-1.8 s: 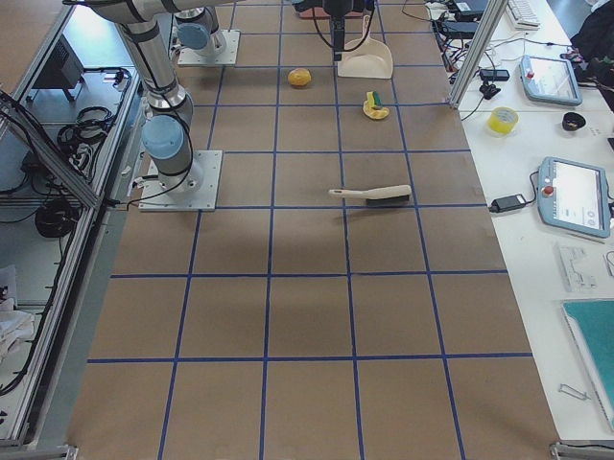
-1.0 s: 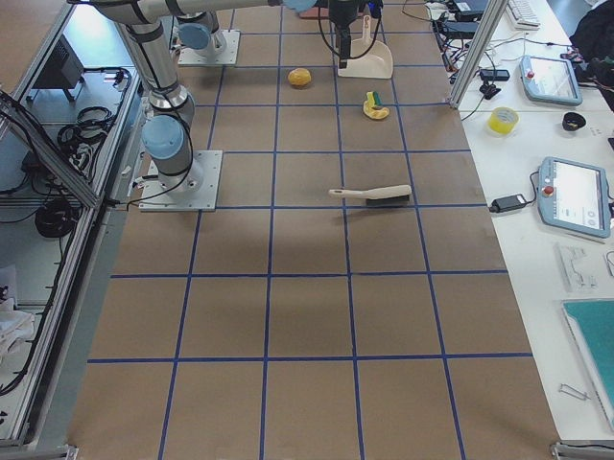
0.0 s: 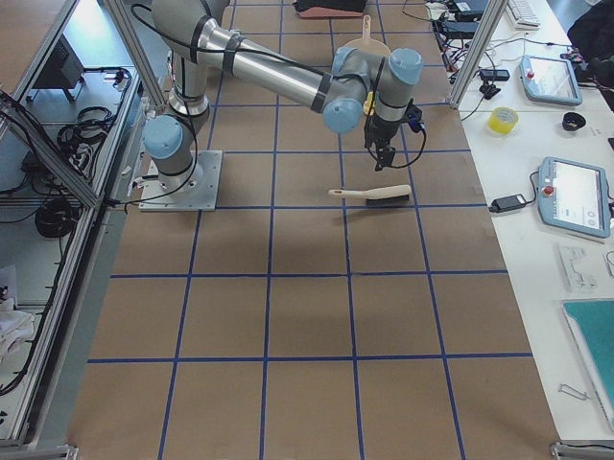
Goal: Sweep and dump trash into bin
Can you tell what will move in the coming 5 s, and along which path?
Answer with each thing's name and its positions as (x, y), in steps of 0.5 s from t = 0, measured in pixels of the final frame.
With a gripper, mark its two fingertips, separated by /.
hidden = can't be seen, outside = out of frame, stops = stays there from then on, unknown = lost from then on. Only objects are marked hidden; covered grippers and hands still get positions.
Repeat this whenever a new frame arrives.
beige hand brush with black bristles: (375, 195) (375, 195) (375, 195) (375, 195) (375, 195) (375, 195) (375, 194) (374, 187) (370, 160) (367, 133) (364, 115)
beige dustpan: (366, 56) (366, 56) (366, 56) (366, 56) (366, 56) (368, 53) (370, 50) (372, 50) (371, 57) (371, 64) (371, 68)
robot's left gripper: outside outside (362, 10)/(382, 8) (362, 24)/(381, 23) (358, 28)/(377, 28) (360, 33)/(374, 33) (365, 30)/(372, 29) (371, 23)/(378, 23) (367, 34)/(375, 34) (363, 42)/(370, 42) (363, 45)/(370, 44)
robot's right gripper: (368, 148)/(378, 170) (353, 177)/(364, 197) (342, 186)/(352, 205) (338, 192)/(345, 210) (337, 189)/(343, 207) (340, 191)/(344, 205) (341, 195)/(343, 203) (342, 194)/(343, 200) (346, 163)/(347, 169) (337, 120)/(338, 125) (330, 107)/(330, 111)

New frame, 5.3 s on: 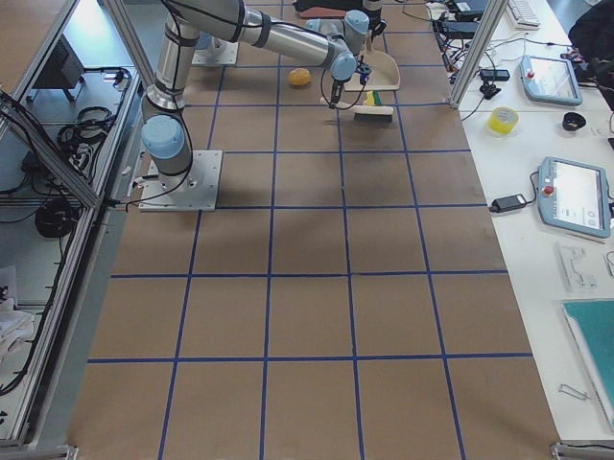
beige hand brush with black bristles: (362, 111) (362, 103) (364, 95) (367, 87) (369, 79) (363, 83) (330, 81) (307, 81) (295, 82) (283, 82) (284, 82)
beige dustpan: (371, 67) (372, 65) (373, 65) (373, 65) (373, 64) (371, 60) (361, 40) (348, 34) (334, 40) (320, 45) (315, 49)
yellow and green sponge: (373, 100) (372, 94) (374, 84) (375, 74) (377, 64) (377, 59) (366, 40) (354, 34) (340, 39) (326, 44) (322, 48)
curved yellow croissant: (374, 109) (372, 100) (372, 90) (373, 80) (373, 71) (375, 68) (364, 49) (351, 42) (337, 48) (324, 54) (319, 57)
robot's left gripper: (363, 44)/(370, 43) (364, 41)/(371, 40) (365, 40)/(372, 40) (365, 40)/(372, 40) (365, 41)/(372, 40) (365, 37)/(372, 37) (360, 17)/(367, 16) (339, 13)/(346, 12) (318, 17)/(325, 17) (312, 23)/(319, 22) (311, 26)/(318, 25)
robot's right gripper: (332, 104)/(331, 108) (331, 97)/(330, 101) (334, 83)/(333, 87) (335, 68)/(334, 73) (338, 74)/(338, 79) (332, 77)/(332, 81) (300, 70)/(298, 74) (264, 66)/(262, 69) (253, 67)/(250, 70) stops

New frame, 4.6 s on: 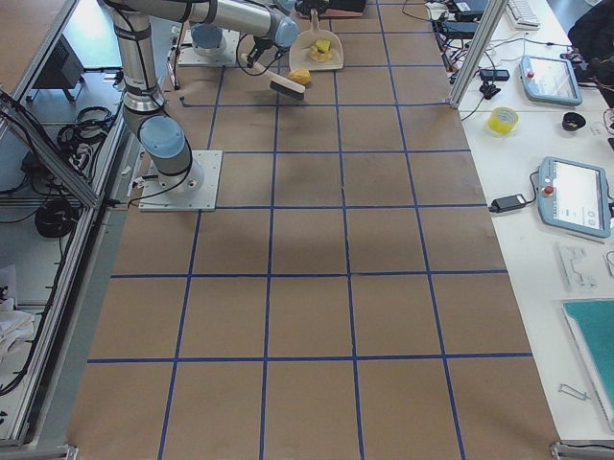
beige hand brush with black bristles: (280, 82) (285, 81) (291, 80) (302, 69) (312, 58) (316, 55) (317, 54) (321, 60) (337, 82) (353, 113) (362, 145)
beige dustpan: (316, 47) (314, 49) (313, 52) (313, 52) (314, 52) (314, 52) (315, 52) (315, 51) (327, 36) hidden hidden
robot's left gripper: (312, 23)/(319, 23) (310, 27)/(317, 26) (310, 29)/(317, 28) (311, 29)/(318, 28) (312, 29)/(318, 28) (311, 29)/(318, 29) (313, 29)/(320, 29) (313, 31)/(320, 31) (322, 17)/(329, 17) outside outside
robot's right gripper: (252, 64)/(249, 67) (255, 64)/(251, 68) (262, 62)/(259, 66) (273, 52)/(270, 57) (283, 41)/(281, 47) (283, 40)/(281, 45) (284, 38)/(282, 44) (287, 49)/(286, 54) (301, 70)/(300, 74) (324, 112)/(323, 117) (337, 160)/(338, 165)

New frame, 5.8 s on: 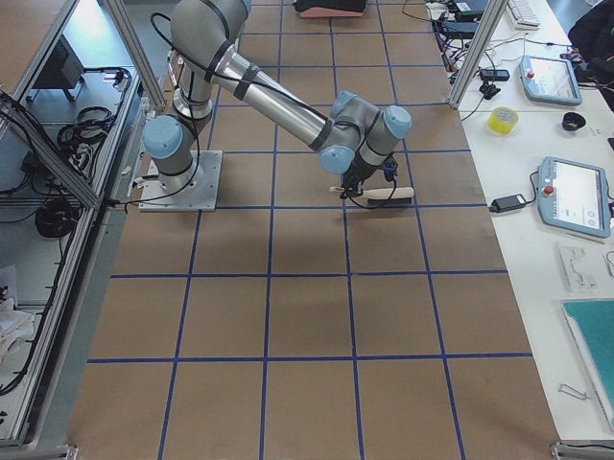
robot's right gripper: (341, 192)/(342, 199) (340, 193)/(340, 199) (340, 191)/(341, 200) (348, 178)/(351, 199) (352, 133)/(355, 155) (351, 79)/(355, 101) (343, 40)/(344, 59) (334, 39)/(335, 58) stops

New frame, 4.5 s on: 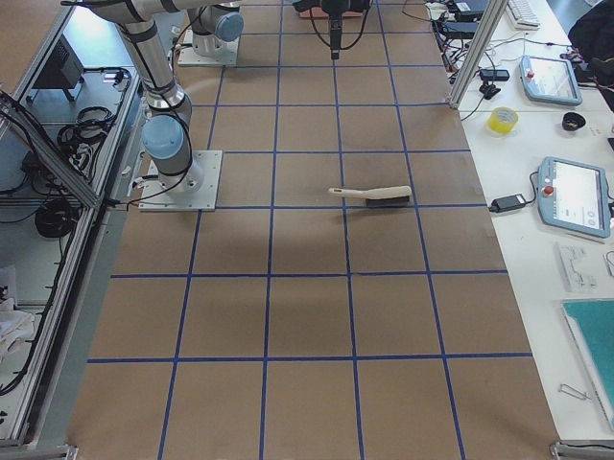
robot's left gripper: outside outside outside (374, 9)/(381, 8) (369, 21)/(376, 21) (365, 29)/(372, 29) (365, 31)/(372, 31) (365, 32)/(372, 32) (364, 32)/(371, 32) (360, 26)/(372, 26) (361, 21)/(374, 22)

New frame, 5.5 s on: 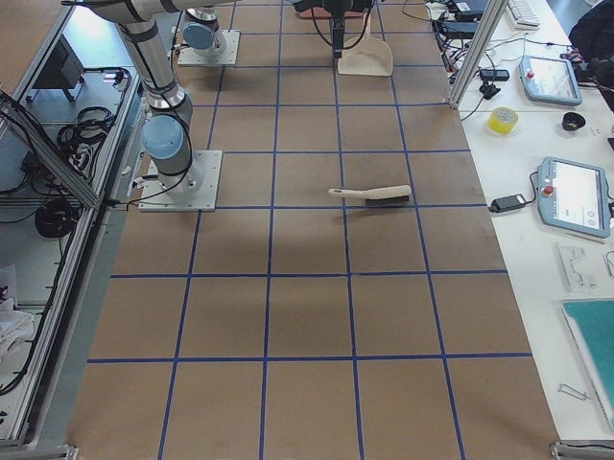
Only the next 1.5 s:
robot's left gripper: outside/(383, 4) outside/(374, 3) outside outside

